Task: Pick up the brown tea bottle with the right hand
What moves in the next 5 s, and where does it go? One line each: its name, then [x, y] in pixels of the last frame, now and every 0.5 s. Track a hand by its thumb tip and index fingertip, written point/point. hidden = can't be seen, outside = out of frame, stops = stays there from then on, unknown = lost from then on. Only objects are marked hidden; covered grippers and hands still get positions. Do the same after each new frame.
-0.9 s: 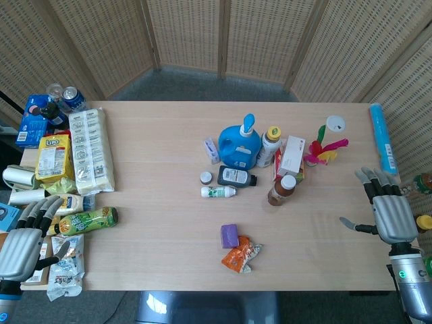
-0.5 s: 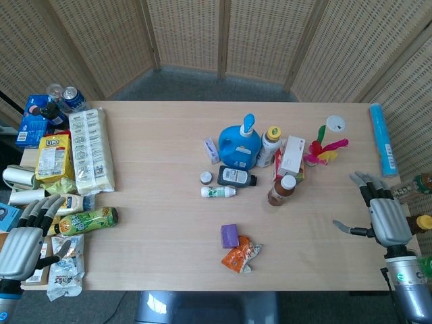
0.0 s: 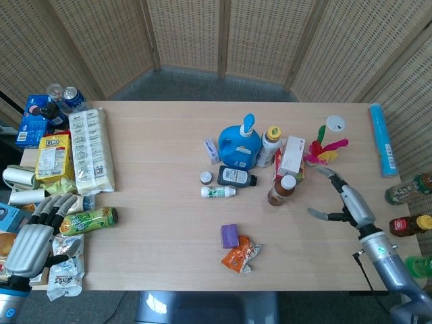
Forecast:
brown tea bottle: [281, 191] [281, 191] [281, 191] [281, 191] [279, 191] [279, 192] [279, 190] [282, 192] [279, 192] [285, 194] [291, 189]
left robot hand: [78, 241]/[76, 197] [80, 244]/[80, 195] [83, 240]/[82, 195] [82, 241]/[82, 194] [77, 241]/[75, 196] [76, 240]/[73, 197] [73, 240]/[71, 196] [75, 240]/[72, 196] [71, 241]/[67, 197] [69, 241]/[63, 198] [71, 242]/[67, 198]
right robot hand: [308, 210]/[318, 168] [288, 198]/[296, 163] [287, 205]/[290, 170] [286, 210]/[287, 173] [276, 208]/[282, 173] [272, 207]/[281, 175] [270, 204]/[282, 173] [273, 210]/[285, 176] [272, 209]/[284, 176] [279, 197]/[286, 177] [286, 190]/[293, 171]

